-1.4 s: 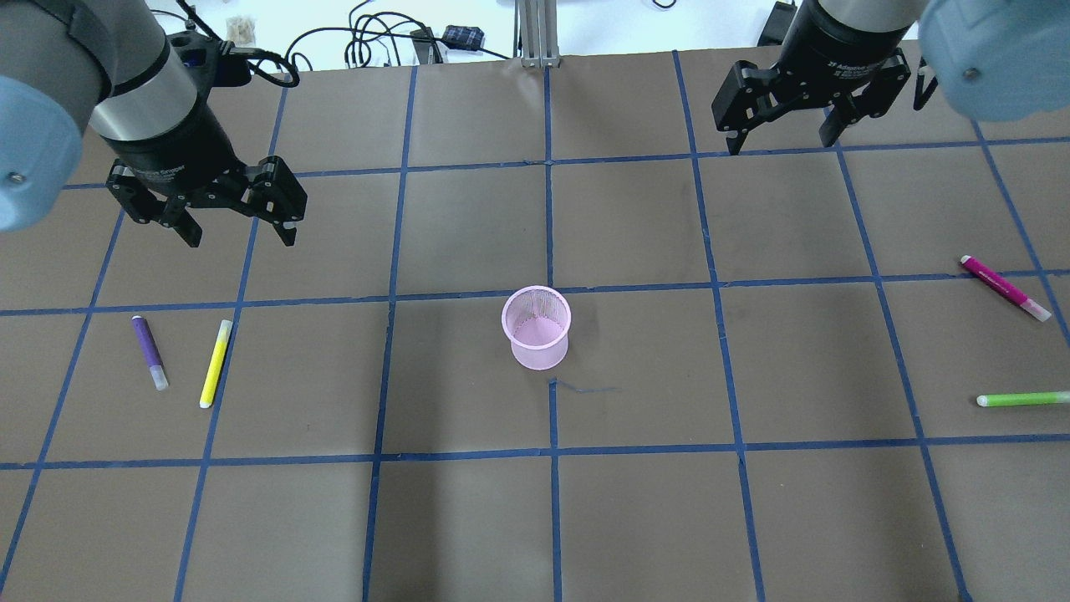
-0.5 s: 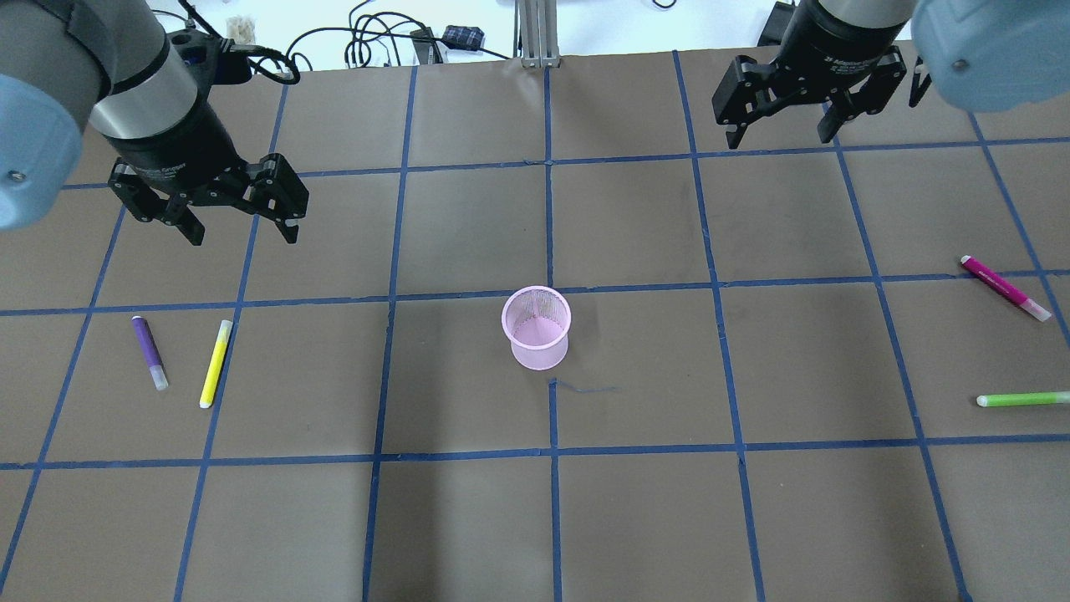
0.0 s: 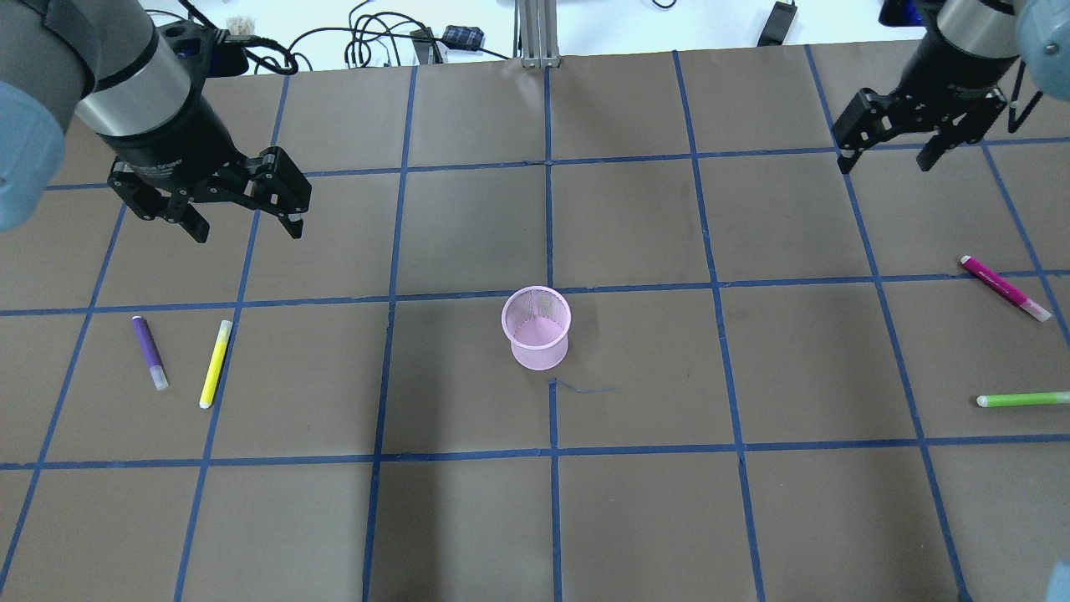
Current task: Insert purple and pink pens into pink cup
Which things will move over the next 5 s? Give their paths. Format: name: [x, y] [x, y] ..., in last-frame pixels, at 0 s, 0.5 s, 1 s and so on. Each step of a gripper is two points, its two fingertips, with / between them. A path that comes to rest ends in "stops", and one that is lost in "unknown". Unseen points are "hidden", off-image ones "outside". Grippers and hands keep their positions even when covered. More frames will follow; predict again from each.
purple pen: [150, 353] [150, 353] [150, 353] [150, 353] [150, 353] [150, 353] [150, 353] [150, 353] [140, 345] [110, 321] [109, 285]
pink pen: [1005, 288] [1005, 288] [1005, 288] [1005, 286] [1006, 278] [1006, 271] [925, 247] [781, 210] [628, 215] [552, 232] [523, 256]
robot's left gripper: [212, 236]/[298, 232] [183, 232]/[264, 222] [56, 269]/[130, 245] [42, 298]/[107, 269] [88, 319]/[144, 292] [112, 332]/[159, 308] [124, 337]/[163, 317] [146, 341]/[156, 336] [135, 332]/[145, 327] [100, 306]/[111, 300] [95, 267]/[108, 262]
robot's right gripper: [843, 166]/[917, 163] [948, 206]/[1006, 188] [971, 252]/[1015, 222] [959, 273]/[989, 245] [964, 274]/[981, 259] [974, 264]/[982, 258] [918, 202]/[927, 196] [763, 166]/[773, 159] [603, 181]/[614, 175] [524, 196]/[537, 191] [506, 224]/[519, 219]

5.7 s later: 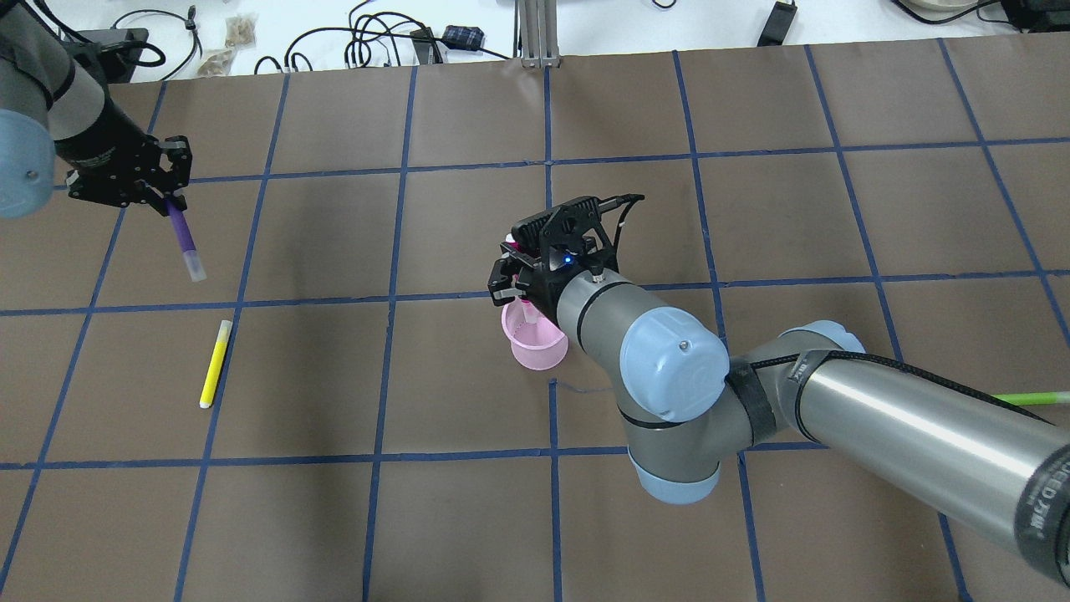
purple pen: [184, 236] [259, 215] [330, 207] [398, 206] [466, 206] [505, 233] hidden hidden hidden hidden hidden
pink pen: [523, 283] [533, 310] [538, 322] [540, 326] [541, 331] [542, 331] hidden hidden hidden hidden hidden
robot's left gripper: [170, 210]/[183, 206] [249, 190]/[262, 185] [319, 178]/[331, 172] [380, 176]/[391, 169] [440, 180]/[450, 172] [478, 215]/[487, 206] [489, 241]/[498, 233] [502, 260]/[512, 253] [509, 275]/[519, 267] [505, 286]/[532, 264] [475, 272]/[534, 242]
robot's right gripper: [506, 248]/[518, 243] [505, 261]/[534, 250] [512, 234]/[577, 215] [625, 157]/[694, 145] [769, 102]/[851, 97] [835, 129]/[936, 124] [804, 142]/[901, 139] [784, 161]/[878, 160] [780, 166]/[873, 165] stops

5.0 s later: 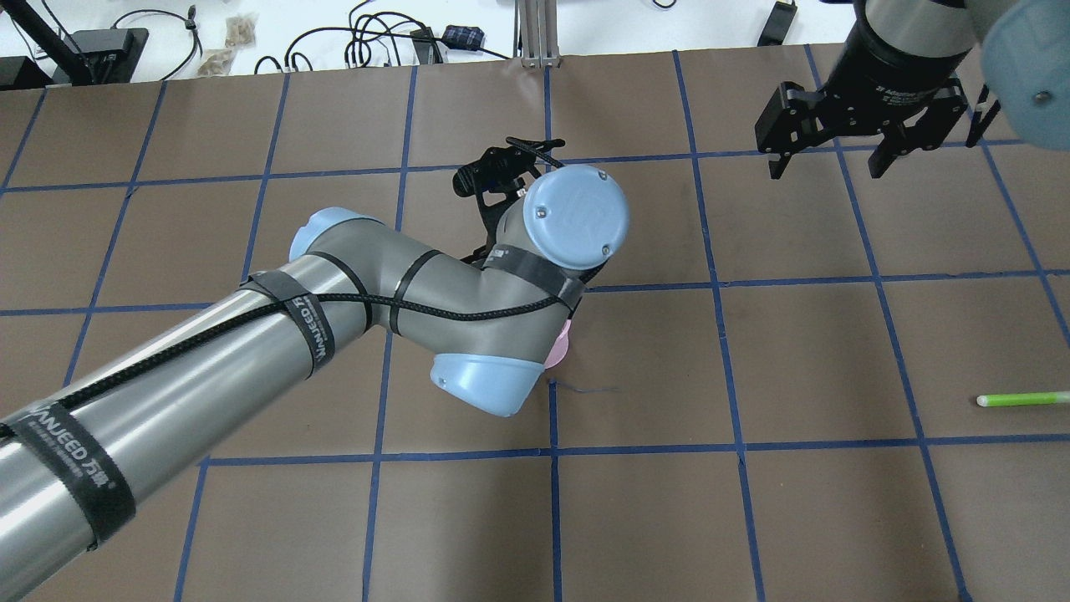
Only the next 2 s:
robot's left gripper: [472, 270]/[531, 241] [414, 232]/[480, 214] [351, 213]/[423, 199] [258, 208]/[336, 192] [197, 224]/[283, 212]
robot's right gripper: [777, 170]/[869, 170] [762, 161]/[851, 159] [739, 160]/[826, 154] stops

